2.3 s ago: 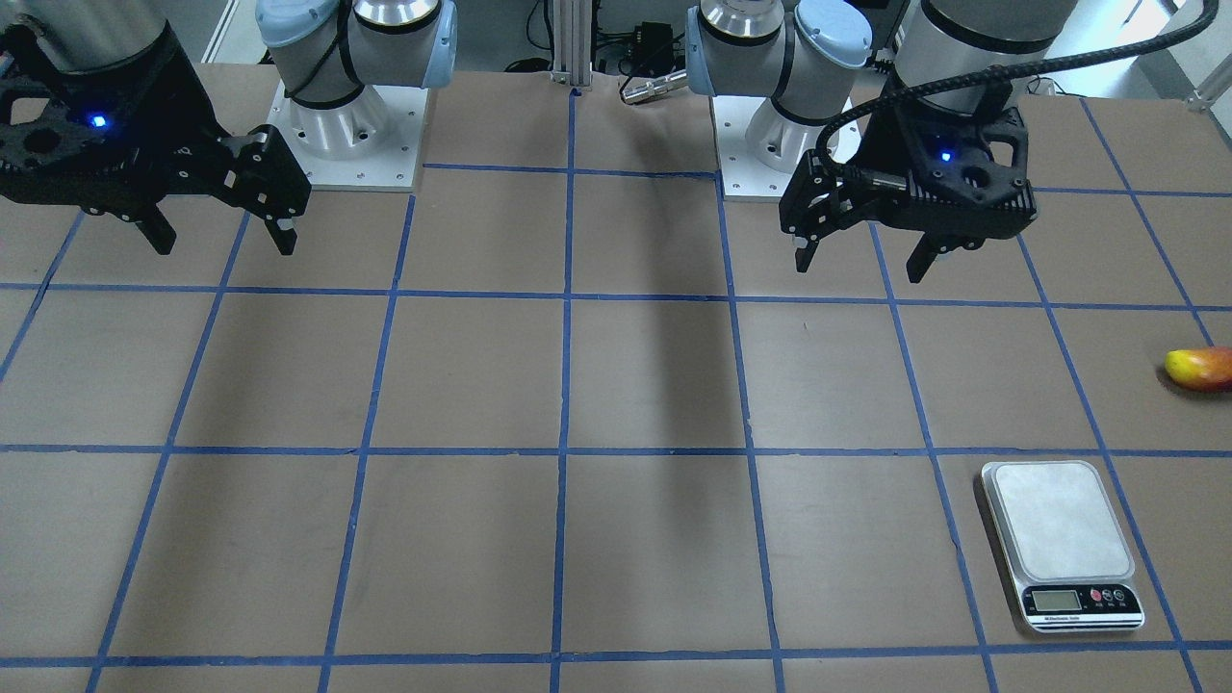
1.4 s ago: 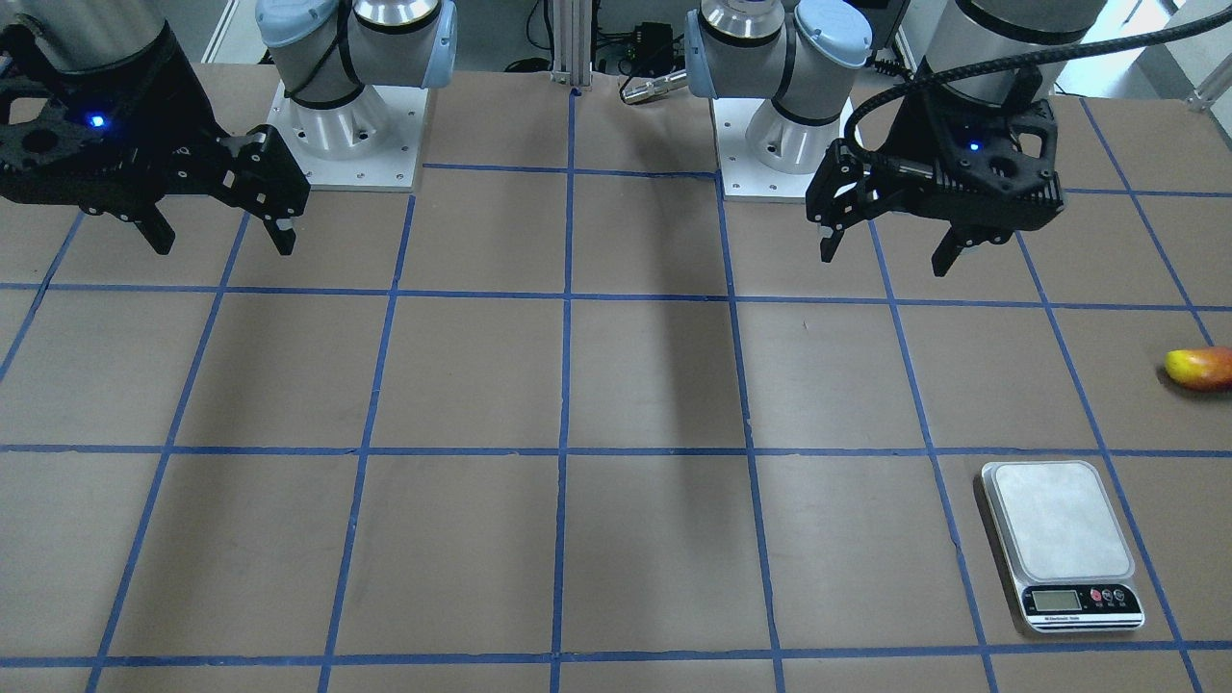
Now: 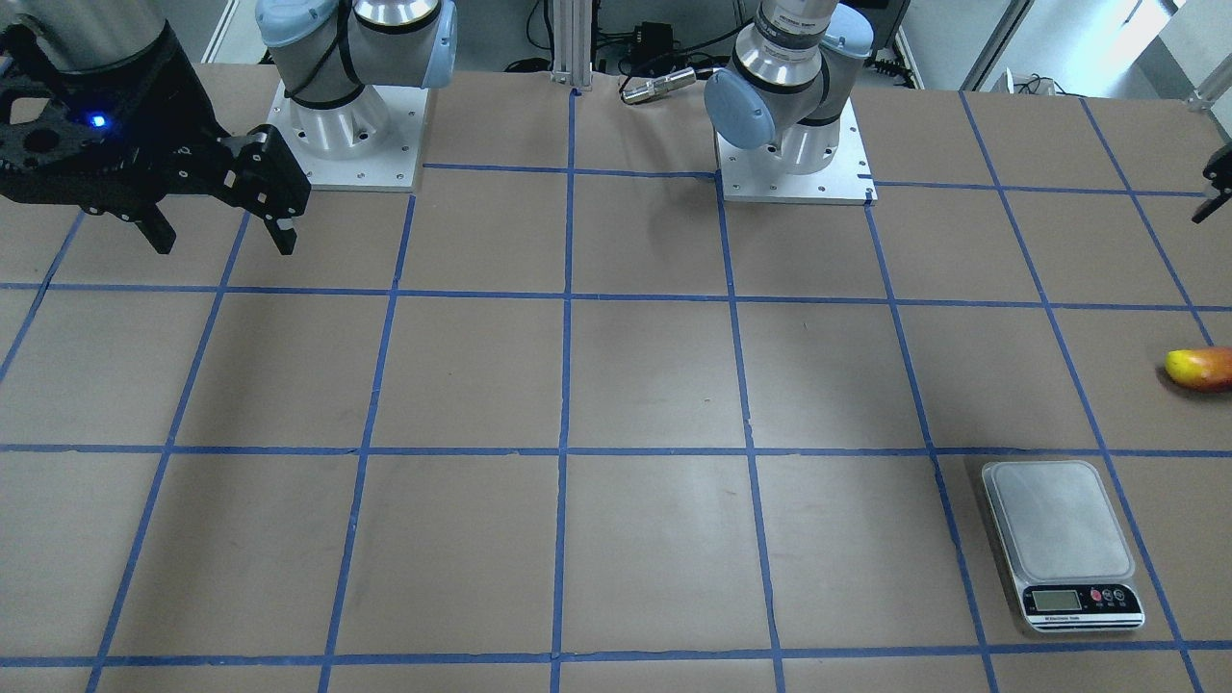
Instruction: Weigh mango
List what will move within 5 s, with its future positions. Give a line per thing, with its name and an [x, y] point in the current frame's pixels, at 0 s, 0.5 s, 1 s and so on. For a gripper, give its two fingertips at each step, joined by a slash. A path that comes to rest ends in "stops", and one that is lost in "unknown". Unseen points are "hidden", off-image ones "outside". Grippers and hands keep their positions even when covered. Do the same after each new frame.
red-yellow mango: [1215, 368] [1215, 368] [1215, 368] [1215, 368] [1215, 368] [1216, 368] [1225, 370] [1226, 379] [1181, 429] [1136, 479] [1110, 505]
robot's left gripper: outside/[1198, 219] outside outside outside/[1224, 326] outside/[1201, 337] [1217, 400]/[1189, 350] [1212, 396]/[1194, 361] outside [1225, 465]/[1202, 422] [1142, 521]/[1120, 474] [1094, 544]/[1075, 496]

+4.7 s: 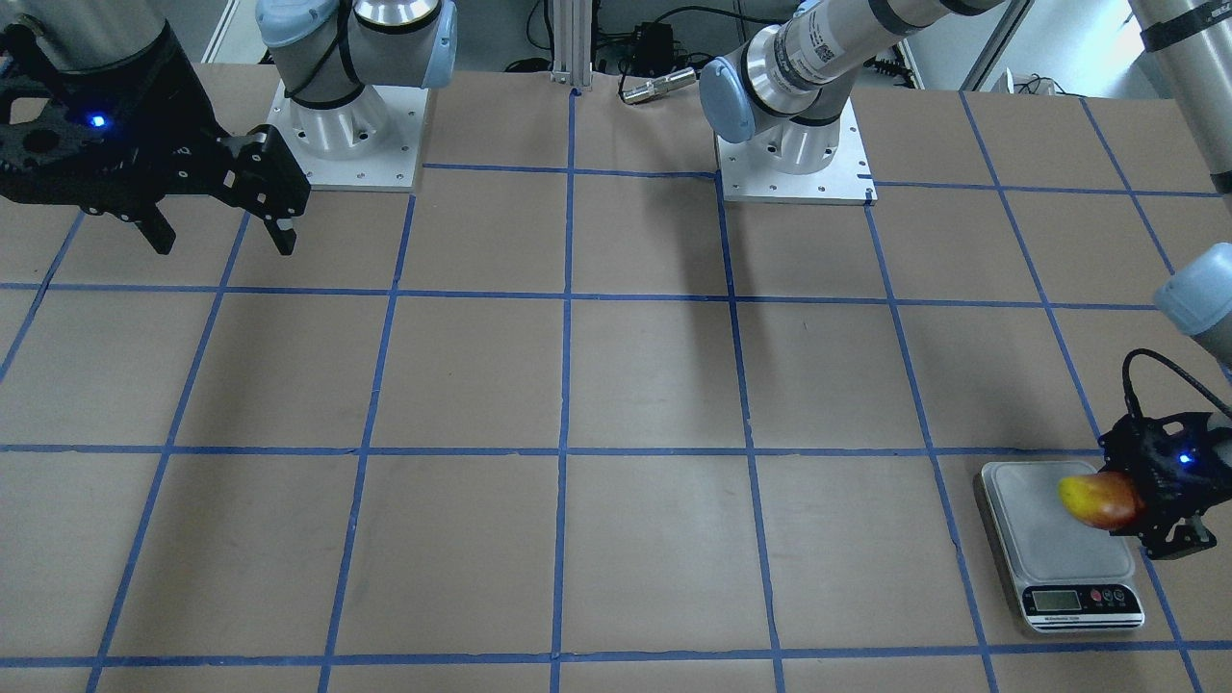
red-yellow mango: [1116, 500] [1106, 509] [1095, 518] [1086, 526] stops
robot's left gripper: [1112, 534]/[1092, 486] [1087, 550]/[1069, 502] [1084, 557]/[1065, 508] [1086, 569]/[1059, 501] [1112, 546]/[1082, 474] [1145, 438]/[1110, 363] [1140, 316]/[1099, 241] [1115, 261]/[1051, 193] [991, 262]/[914, 204] [879, 258]/[789, 223] [875, 245]/[777, 233]

